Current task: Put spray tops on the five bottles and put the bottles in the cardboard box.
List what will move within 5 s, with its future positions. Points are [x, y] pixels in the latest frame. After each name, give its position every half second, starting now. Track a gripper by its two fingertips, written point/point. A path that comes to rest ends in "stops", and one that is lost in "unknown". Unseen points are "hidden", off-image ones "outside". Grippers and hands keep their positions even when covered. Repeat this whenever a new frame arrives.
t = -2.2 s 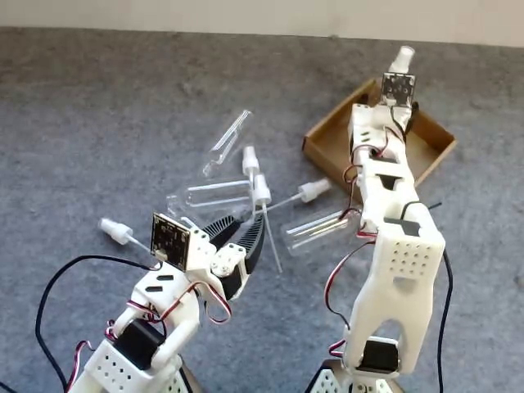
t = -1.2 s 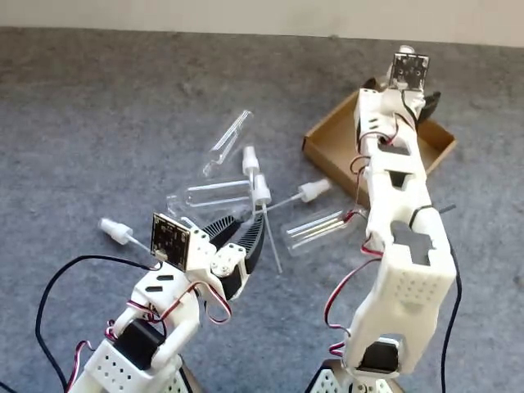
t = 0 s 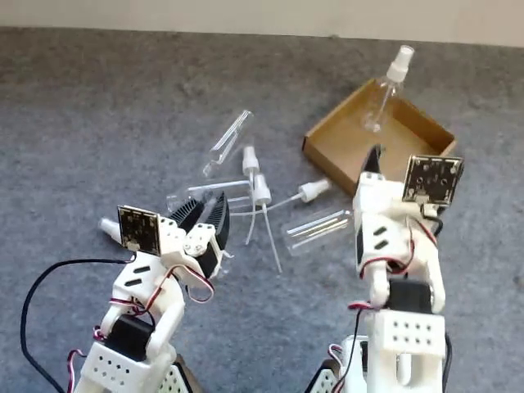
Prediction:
left gripper: [207, 194]/[224, 192] [188, 203]/[202, 201] [170, 211]/[181, 209] [162, 214]/[172, 213] stops
right gripper: [378, 145]/[449, 168] [378, 174]/[446, 191] [377, 203]/[443, 214] [350, 212]/[412, 218] [318, 215]/[373, 223] [306, 234]/[355, 233] [302, 258]/[347, 238] [305, 266]/[344, 240] [305, 258]/[344, 237] [298, 256]/[339, 237] [300, 235]/[342, 220]

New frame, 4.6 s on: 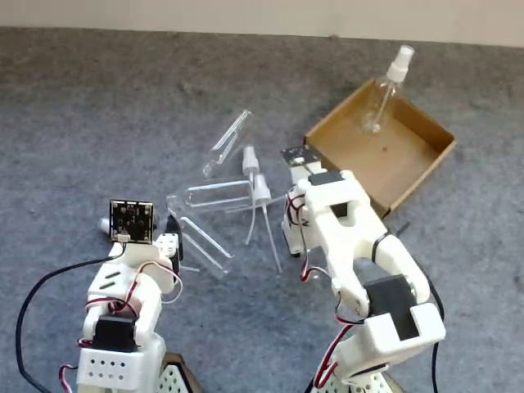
clear plastic bottle: hidden hidden [331, 200] [337, 210] [331, 209] [327, 207] stops
white spray top with tube: [137, 242] [137, 242] [137, 242] [137, 242] [137, 242] [137, 242] [137, 242] [137, 242] hidden [142, 227] [142, 227]
left gripper: [161, 214]/[172, 213] [161, 214]/[172, 213] [161, 213]/[173, 214] [142, 230]/[155, 232] [115, 231]/[129, 233] [92, 237]/[112, 237] [98, 252]/[133, 234] [103, 253]/[141, 232] [101, 242]/[129, 227] [108, 224]/[137, 218] [113, 222]/[150, 208]
right gripper: [296, 255]/[337, 237] [301, 230]/[344, 215] [309, 212]/[355, 205] [314, 218]/[357, 215] [307, 214]/[352, 213] [302, 211]/[349, 211] stops

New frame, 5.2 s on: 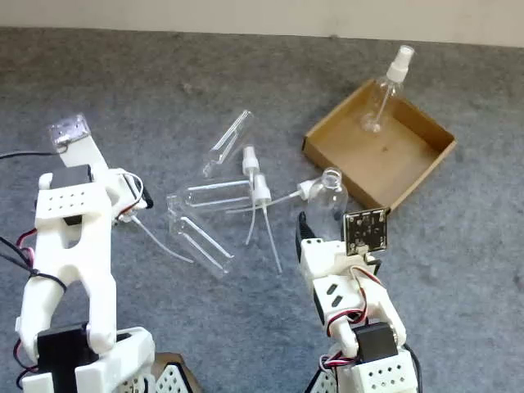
clear plastic bottle: [327, 207] [327, 207] [327, 207] [299, 214] [300, 204] stops
white spray top with tube: [142, 227] [142, 227] [142, 219] [125, 221] [126, 221] [126, 221] [126, 221] [126, 221] [126, 221] [121, 219] [114, 216]
left gripper: [112, 227]/[152, 205] [120, 235]/[154, 215] [125, 221]/[144, 211] [113, 214]/[131, 210] [133, 182]/[150, 180] [121, 189]/[139, 187] [102, 206]/[119, 202] [88, 219]/[108, 213] [96, 218]/[126, 203] [97, 213]/[127, 199] [95, 206]/[115, 196]
right gripper: [302, 211]/[349, 211] [302, 211]/[349, 211] [302, 211]/[349, 211] [275, 221]/[320, 214] [273, 204]/[322, 201] stops

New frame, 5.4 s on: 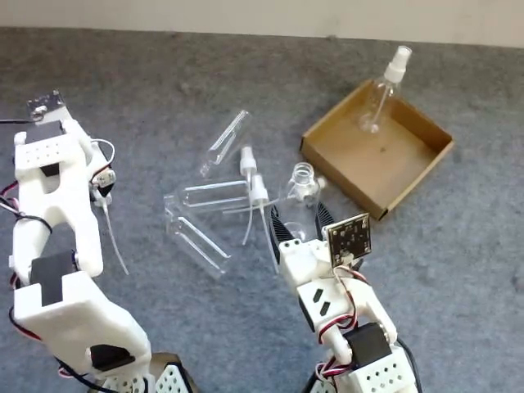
white spray top with tube: [107, 214] [107, 214] [107, 214] [107, 214] [109, 211] [122, 195] [154, 159] [202, 116] [257, 70] [299, 64] [298, 93]
left gripper: [93, 201]/[106, 195] [92, 201]/[135, 183] [87, 205]/[124, 187] [91, 210]/[127, 192] [96, 207]/[122, 198] [111, 187]/[131, 184] [142, 143]/[163, 141] [188, 99]/[213, 97] [236, 54]/[273, 53] [277, 41]/[319, 46] [279, 74]/[320, 79]

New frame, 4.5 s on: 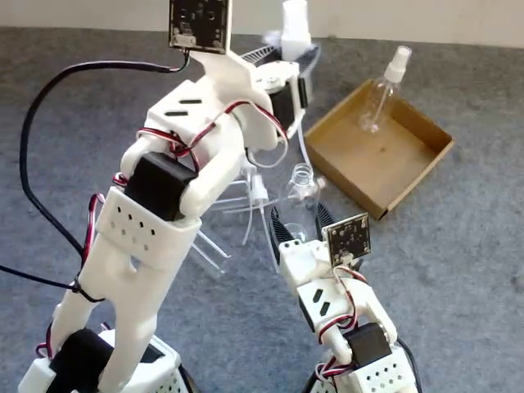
clear plastic bottle: [300, 205] [300, 205] [300, 205] [300, 205] [300, 205] [300, 205] [300, 203] [302, 198] [305, 195] stops
white spray top with tube: [299, 64] [298, 93] [305, 156] [303, 169] [301, 179] [301, 179] [303, 178] [308, 174] [314, 172] stops
left gripper: [277, 41]/[319, 46] [279, 74]/[320, 79] [290, 138]/[327, 148] [287, 152]/[331, 169] [280, 163]/[331, 185] [262, 161]/[316, 183] [236, 177]/[290, 195] [218, 213]/[266, 225] [234, 226]/[273, 241] [249, 228]/[276, 238] [254, 231]/[269, 233]
right gripper: [273, 207]/[320, 203] [273, 207]/[320, 203] [273, 207]/[320, 203] [273, 207]/[320, 203] [273, 207]/[320, 203] [273, 207]/[320, 203] [273, 203]/[321, 200] [275, 193]/[325, 193] [278, 187]/[330, 191] stops

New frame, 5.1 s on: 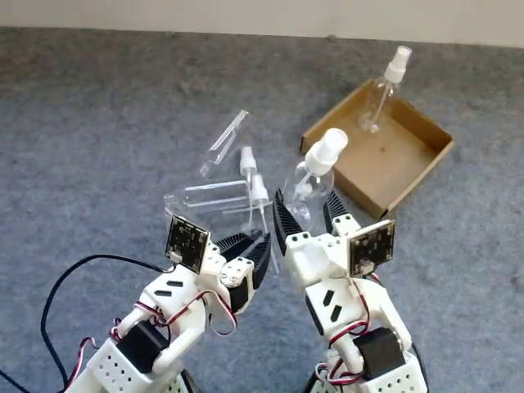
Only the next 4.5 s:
clear plastic bottle: [308, 193] [305, 183] [281, 189] [280, 192] [279, 196] [297, 196] [345, 186] [367, 176] [372, 149] [365, 123]
white spray top with tube: [316, 169] [312, 156] [291, 165] [290, 169] [289, 173] [301, 170] [350, 160] [376, 149] [381, 122] [372, 97]
left gripper: [254, 232]/[269, 233] [256, 224]/[273, 228] [264, 233]/[278, 243] [257, 226]/[273, 235] [251, 220]/[268, 226] [237, 206]/[254, 208] [234, 206]/[251, 206] [234, 207]/[251, 207] stops
right gripper: [278, 188]/[332, 190] [273, 182]/[329, 181] [250, 183]/[311, 181] [250, 187]/[310, 184] [250, 192]/[309, 188] [269, 200]/[321, 194] [318, 180]/[369, 182] [340, 165]/[391, 170] [348, 141]/[395, 146] [342, 120]/[388, 124]

